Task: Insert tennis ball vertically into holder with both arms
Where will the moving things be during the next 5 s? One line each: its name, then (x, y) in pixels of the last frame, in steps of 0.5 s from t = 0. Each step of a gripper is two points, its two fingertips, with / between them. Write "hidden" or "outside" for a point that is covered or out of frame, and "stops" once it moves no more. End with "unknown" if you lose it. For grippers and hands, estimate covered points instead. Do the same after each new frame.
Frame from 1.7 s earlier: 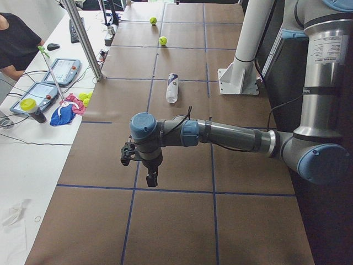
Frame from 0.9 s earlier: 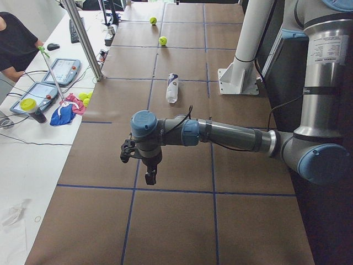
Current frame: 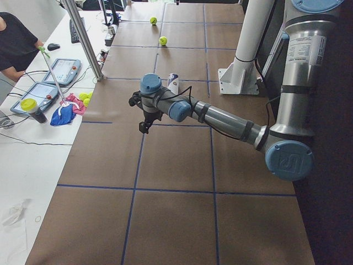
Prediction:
clear tennis ball can: (172, 88) (172, 88) (172, 88) (172, 88) (172, 88) (172, 88) (172, 88) (172, 88) (172, 88) (172, 88) (169, 74)
robot's left gripper: (147, 134)/(159, 122) (155, 96)/(168, 89) (165, 76)/(178, 72) (163, 69)/(175, 68) (168, 73)/(180, 74) (167, 76)/(180, 77) (167, 79)/(179, 80) (168, 81)/(179, 83) (168, 84)/(179, 85) (167, 83)/(176, 85) (164, 64)/(173, 66)

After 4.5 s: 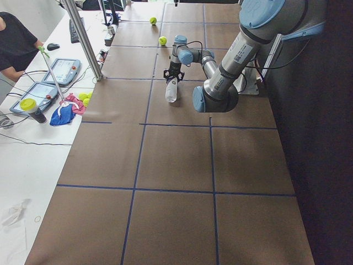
clear tennis ball can: (172, 88) (169, 73) (167, 59) (169, 60) (172, 63) (174, 65) stops
robot's left gripper: (167, 83)/(176, 84) (164, 64)/(173, 65) (159, 49)/(168, 47) (161, 54)/(169, 50) (164, 57)/(172, 53) (167, 59)/(175, 54) stops
robot's right gripper: (177, 6)/(176, 1) (177, 6)/(176, 1) (176, 6)/(174, 3) (171, 9)/(169, 6) (166, 15)/(165, 12) (164, 25)/(163, 20) (162, 32)/(162, 27) (164, 40)/(163, 34) (164, 42)/(163, 36) (164, 43)/(163, 38) (163, 40)/(162, 36)

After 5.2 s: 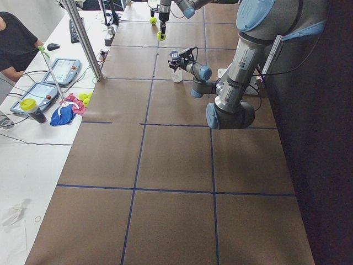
yellow tennis ball: (161, 36) (164, 35) (168, 39) (172, 44) (175, 55) (177, 73) (178, 77) stops
robot's right gripper: (162, 38)/(162, 34) (164, 36)/(165, 35) (168, 41)/(169, 39) (173, 46)/(174, 44) (176, 47)/(176, 45) (178, 48)/(178, 46) (175, 42)/(176, 39) (163, 27)/(163, 22) (156, 18)/(155, 12) stops

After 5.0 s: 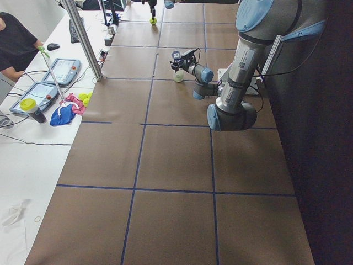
yellow tennis ball: (153, 21) (153, 21) (153, 21) (153, 20) (149, 18) (152, 21) (157, 24) (163, 30) (170, 38) (176, 46) (177, 55)
robot's right gripper: (154, 19)/(153, 13) (155, 21)/(153, 15) (155, 23)/(153, 16) (155, 23)/(153, 17) (151, 20)/(149, 16) (150, 15)/(150, 13) (155, 20)/(157, 20) (164, 31)/(167, 32) (173, 43)/(176, 43) (176, 46)/(178, 46) (175, 45)/(179, 45)

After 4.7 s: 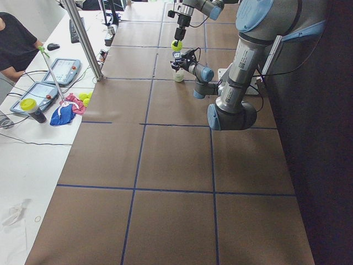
yellow tennis ball: (176, 46) (178, 60) (179, 70) stops
robot's left gripper: (171, 62)/(180, 56) (171, 62)/(180, 56) (171, 61)/(181, 55) (171, 51)/(181, 45) (163, 42)/(174, 35) (149, 47)/(159, 39) (130, 76)/(139, 67) (119, 106)/(128, 93) (116, 144)/(125, 130) (131, 169)/(137, 152) (145, 177)/(149, 158)
robot's right gripper: (176, 46)/(178, 46) (176, 45)/(179, 45) (174, 41)/(177, 41) (164, 27)/(167, 26) (159, 20)/(162, 18) (160, 17)/(161, 13) (159, 10)/(159, 6) (159, 5)/(159, 1) (161, 3)/outside (163, 3)/outside (166, 4)/(166, 0)

